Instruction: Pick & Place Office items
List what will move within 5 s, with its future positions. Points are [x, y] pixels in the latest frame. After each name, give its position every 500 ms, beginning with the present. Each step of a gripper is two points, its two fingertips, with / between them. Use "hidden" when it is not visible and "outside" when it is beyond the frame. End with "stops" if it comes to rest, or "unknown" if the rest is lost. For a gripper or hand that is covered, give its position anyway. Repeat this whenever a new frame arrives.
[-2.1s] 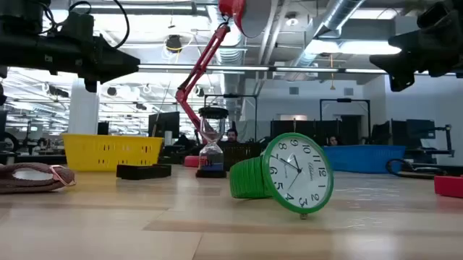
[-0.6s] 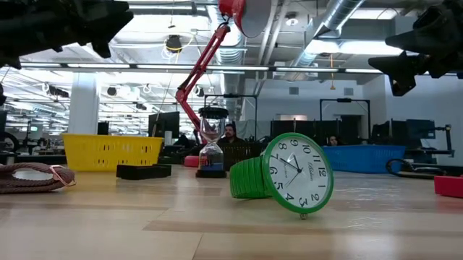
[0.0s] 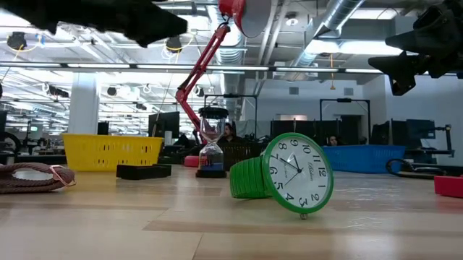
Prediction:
robot's left gripper: [190, 30]/[190, 26] [191, 5]/[192, 1] outside outside outside outside outside outside outside outside outside

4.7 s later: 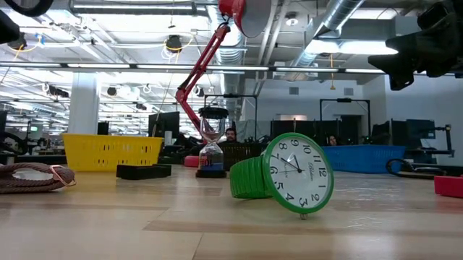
hourglass with yellow sand: hidden hidden hidden hidden hidden [82, 68] [103, 107] [88, 140] stops
yellow plastic basket: [112, 152] [112, 152] [112, 152] [112, 152] [112, 152] [112, 152] [108, 152] [99, 152] [95, 152] stops
robot's left gripper: outside outside outside outside [6, 73]/outside [109, 43]/[104, 26] [108, 101]/[112, 98] [89, 124]/[99, 121] [88, 125]/[102, 122] stops

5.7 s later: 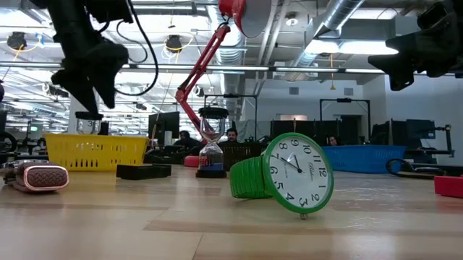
robot's left gripper: [97, 114]/[112, 108] [130, 83]/[141, 72] [170, 41]/[173, 22] [178, 58]/[181, 39] [173, 78]/[174, 59] [161, 125]/[163, 115] [148, 140]/[156, 137] [139, 159]/[152, 156] [140, 176]/[152, 176] [141, 176]/[151, 176] [143, 172]/[152, 171]

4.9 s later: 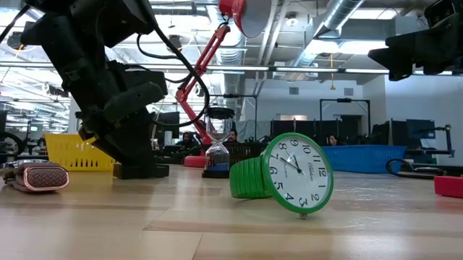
black stapler: [141, 171] [150, 131] [171, 84] [197, 83] [219, 92] [231, 121] [227, 140] [220, 152] hidden hidden hidden
dark plastic basket: [237, 156] [237, 156] [237, 156] [237, 156] [237, 156] [237, 156] [237, 156] [233, 155] [229, 156] stops
robot's left gripper: [142, 174]/[151, 174] [155, 135]/[164, 131] [174, 88]/[183, 82] [199, 87]/[207, 83] [229, 93]/[237, 88] [242, 120]/[249, 116] [235, 143]/[242, 141] [224, 154]/[231, 153] [219, 156]/[227, 156] [219, 153]/[228, 153] [228, 97]/[235, 92]

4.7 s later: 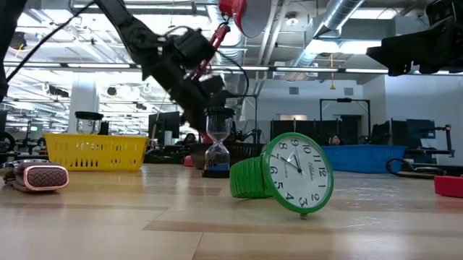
robot's left gripper: [222, 137]/[231, 135] [227, 80]/[232, 73] [207, 91]/[210, 84] [209, 88]/[211, 81] [210, 86]/[213, 79] [211, 86]/[213, 79] [215, 79]/[217, 72] stops
robot's right gripper: [380, 47]/[366, 54] [380, 47]/[366, 54] [380, 47]/[366, 55] [380, 44]/[366, 52] [372, 21]/[363, 36] [356, 65]/[359, 73] [356, 61]/[356, 70] [333, 67]/[336, 73] [360, 120]/[369, 122] [386, 153]/[396, 151] [398, 170]/[409, 165]

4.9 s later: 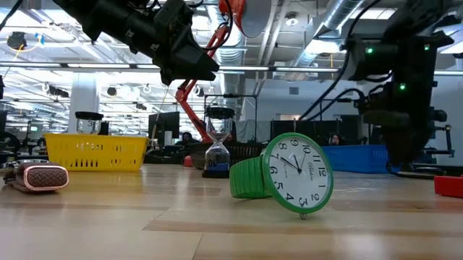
coiled black belt: [416, 169] [416, 169] [411, 168] [394, 163] [353, 147] [343, 128] [366, 131] [367, 142] hidden hidden hidden
robot's right gripper: [397, 167]/[408, 163] [396, 174]/[403, 171] [391, 172]/[394, 171] [382, 167]/[386, 166] [332, 134]/[334, 134] [324, 116]/[327, 114] [357, 123]/[360, 120] [350, 136]/[354, 134] [347, 158]/[351, 156] [345, 159]/[354, 154] [336, 133]/[346, 130]

